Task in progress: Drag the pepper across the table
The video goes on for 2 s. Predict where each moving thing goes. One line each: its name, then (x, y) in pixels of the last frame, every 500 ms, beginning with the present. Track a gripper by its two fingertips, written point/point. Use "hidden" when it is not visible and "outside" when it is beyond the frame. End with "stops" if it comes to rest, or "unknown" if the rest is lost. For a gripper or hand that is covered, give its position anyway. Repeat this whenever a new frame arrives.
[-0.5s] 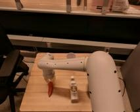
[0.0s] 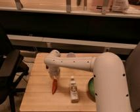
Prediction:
red pepper: (54, 86) (56, 84) (58, 82) (61, 80) (64, 78)
robot's right gripper: (55, 79)/(55, 79) (58, 77)/(57, 77) (60, 74)/(59, 74) (62, 73)/(61, 72) (67, 72)/(65, 71)

